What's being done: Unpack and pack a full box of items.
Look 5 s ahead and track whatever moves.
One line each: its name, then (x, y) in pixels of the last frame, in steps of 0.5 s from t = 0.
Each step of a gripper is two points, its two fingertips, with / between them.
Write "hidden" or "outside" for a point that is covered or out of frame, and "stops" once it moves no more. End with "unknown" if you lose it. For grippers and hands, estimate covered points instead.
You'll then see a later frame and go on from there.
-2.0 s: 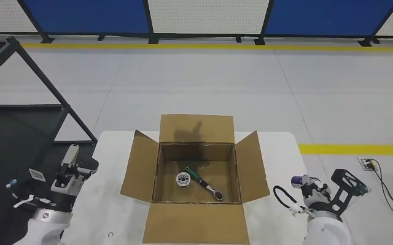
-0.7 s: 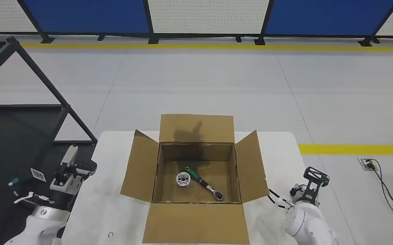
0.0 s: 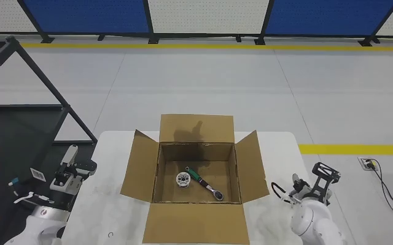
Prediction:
round silver metal part: (183, 179) (183, 179) (183, 179) (183, 179) (183, 179) (183, 179) hidden (183, 178) (189, 173) (217, 168) (246, 163)
robot's right gripper: (293, 174)/(329, 195) (254, 154)/(307, 158) (209, 166)/(259, 156) (178, 169)/(218, 149) (172, 180)/(203, 158) (173, 186)/(202, 164) (170, 188)/(198, 167) (174, 186)/(195, 171) (175, 175)/(187, 167) (186, 178)/(200, 169) (231, 164)/(252, 160)

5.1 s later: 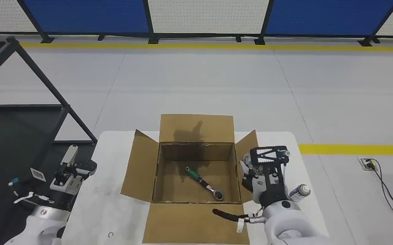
round silver metal part: (252, 162) (290, 181) (278, 197) (279, 196) (279, 196) (280, 196) (280, 197) (281, 198) (281, 198) (281, 198) hidden
robot's right gripper: (243, 162)/(263, 160) (281, 177)/(300, 181) (270, 195)/(287, 198) (267, 191)/(283, 195) (270, 190)/(285, 194) (275, 195)/(291, 197) (274, 196)/(289, 199) (267, 192)/(302, 199) (281, 183)/(322, 190) (239, 177)/(279, 161) (230, 180)/(268, 161)

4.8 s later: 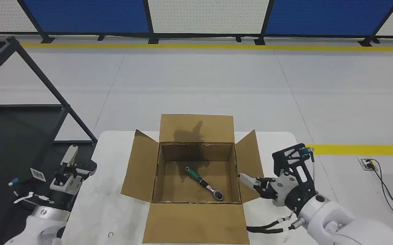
green-handled ratchet wrench: (204, 184) (204, 184) (204, 184) (204, 184) (204, 184) (204, 184) (204, 184) (204, 182) (201, 171) (202, 167) (241, 160)
robot's left gripper: (90, 162)/(73, 146) (90, 163)/(72, 146) (82, 166)/(61, 151) stops
robot's right gripper: (238, 176)/(278, 161) (189, 178)/(223, 145) (183, 182)/(208, 156) (187, 185)/(212, 162) (192, 190)/(213, 168) (198, 185)/(208, 174) (201, 188)/(209, 179) (205, 183)/(205, 183) (199, 172)/(200, 171) (201, 172)/(202, 171) (234, 163)/(236, 162)

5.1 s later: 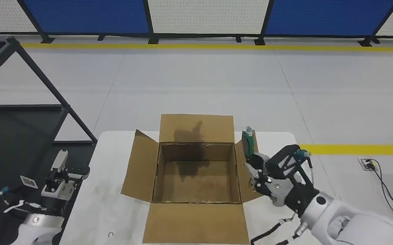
green-handled ratchet wrench: (251, 159) (311, 182) (310, 189) (314, 205) (315, 216) (313, 214) (308, 215) (304, 217) (301, 217) stops
robot's right gripper: (246, 161)/(248, 160) (305, 182)/(306, 182) (309, 189)/(309, 189) (317, 213)/(318, 213) (306, 214)/(307, 215) (312, 212)/(313, 213) (304, 224)/(305, 225) (300, 218)/(300, 219) (299, 217)/(299, 218) (297, 209)/(307, 225) (317, 200)/(331, 227)

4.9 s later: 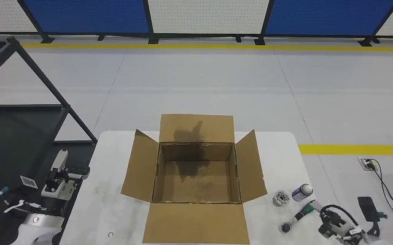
round silver metal part: (281, 198) (281, 198) (281, 198) (281, 198) (278, 194) (273, 186) (269, 179) (265, 172) (261, 167) hidden hidden
robot's right gripper: (312, 201)/(327, 228) (316, 201)/(331, 226) (311, 202)/(329, 228) (296, 196)/(325, 227) (293, 197)/(323, 228) (292, 200)/(323, 224) (298, 207)/(317, 221) (300, 205)/(317, 219) (308, 210)/(308, 211) (302, 195)/(319, 215) (297, 192)/(322, 220)

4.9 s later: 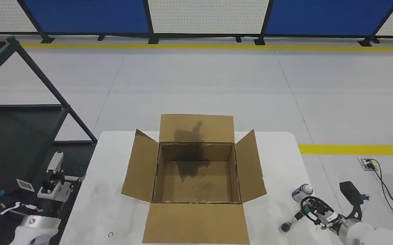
robot's right gripper: (299, 192)/(323, 220) (288, 196)/(317, 219) (295, 208)/(312, 220) (296, 210)/(305, 217) (299, 212)/(307, 218) (294, 208)/(308, 218) (295, 211)/(308, 221) (294, 212)/(306, 220) (296, 216)/(304, 222) (302, 220)/(303, 220) (308, 219)/(309, 219)

